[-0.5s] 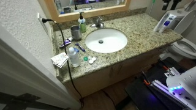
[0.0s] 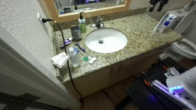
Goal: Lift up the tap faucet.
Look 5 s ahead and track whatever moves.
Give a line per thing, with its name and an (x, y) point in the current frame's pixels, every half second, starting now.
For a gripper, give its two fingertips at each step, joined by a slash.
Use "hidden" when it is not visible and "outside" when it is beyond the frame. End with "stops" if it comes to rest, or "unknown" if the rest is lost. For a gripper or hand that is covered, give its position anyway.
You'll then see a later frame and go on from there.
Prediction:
black robot gripper: (151, 12)/(159, 11) (135, 14)/(143, 13) (120, 16)/(128, 14) (109, 16)/(117, 14) (106, 17)/(114, 15) (99, 19)/(107, 17) (97, 20)/(104, 19) (98, 21)/(103, 20) (99, 20)/(101, 20) (99, 18)/(101, 18) (98, 16)/(100, 16)

